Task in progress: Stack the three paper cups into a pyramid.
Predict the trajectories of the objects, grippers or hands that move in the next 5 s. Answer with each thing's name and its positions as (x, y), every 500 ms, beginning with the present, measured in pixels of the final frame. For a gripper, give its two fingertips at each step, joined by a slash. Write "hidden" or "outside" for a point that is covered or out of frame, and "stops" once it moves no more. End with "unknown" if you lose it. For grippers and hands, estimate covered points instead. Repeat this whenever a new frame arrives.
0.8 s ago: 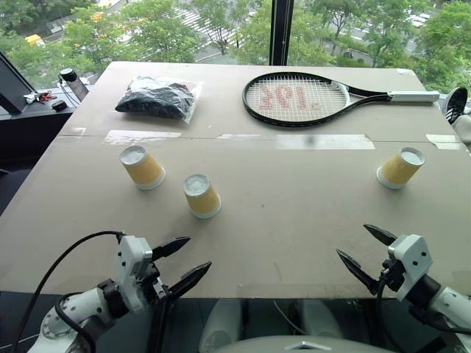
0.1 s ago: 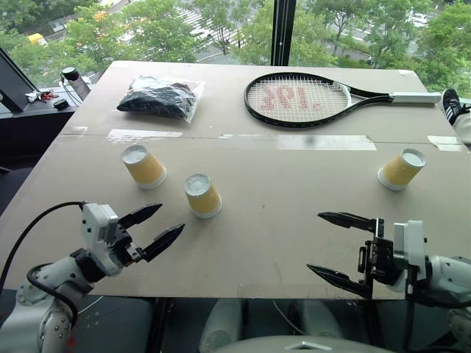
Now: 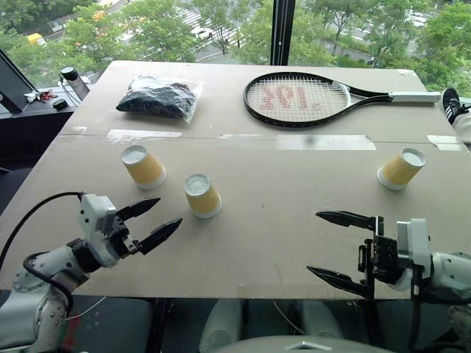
yellow paper cup: (202, 196) (202, 196) (202, 196) (237, 178) (273, 159) (295, 152) (292, 154) stops
yellow paper cup: (143, 168) (143, 168) (143, 168) (143, 168) (143, 168) (143, 168) (143, 168) (143, 168) (143, 168) (144, 167) (187, 152)
left gripper: (161, 198)/(183, 218) (184, 179)/(200, 201) (197, 173)/(213, 194) (236, 156)/(250, 174) (274, 140)/(287, 155) (299, 134)/(311, 147) (282, 119)/(303, 135) (142, 121)/(175, 129) (120, 138)/(151, 143) (132, 150)/(159, 153) (177, 133)/(199, 138)
right gripper: (306, 266)/(315, 213) (316, 261)/(327, 209) (327, 267)/(338, 210) (337, 251)/(357, 206) (346, 236)/(376, 201) (352, 225)/(390, 197) (346, 220)/(383, 190) (316, 224)/(339, 184) (309, 230)/(326, 187) (311, 233)/(326, 190) (313, 231)/(332, 190)

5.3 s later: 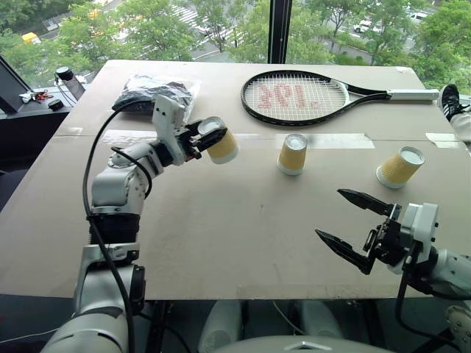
yellow paper cup: (219, 140) (257, 148) (263, 151) (263, 152) stops
yellow paper cup: (400, 168) (400, 168) (400, 168) (400, 168) (400, 168) (399, 167) (395, 158) (390, 149) (335, 125) (288, 122) (279, 123)
left gripper: (210, 120)/(227, 128) (255, 126)/(269, 139) (262, 131)/(276, 145) (257, 132)/(274, 153) (238, 141)/(252, 164) (252, 160)/(260, 195) (249, 160)/(260, 193) (246, 161)/(260, 192) (212, 158)/(233, 184) (184, 169)/(207, 193) (174, 171)/(197, 195)
right gripper: (315, 229)/(336, 190) (333, 224)/(367, 195) (334, 223)/(370, 195) (335, 218)/(371, 191) (353, 191)/(393, 171) (392, 153)/(434, 147) (389, 148)/(423, 142) (386, 142)/(412, 136) (331, 121)/(354, 109) (284, 120)/(303, 102) (273, 121)/(292, 101)

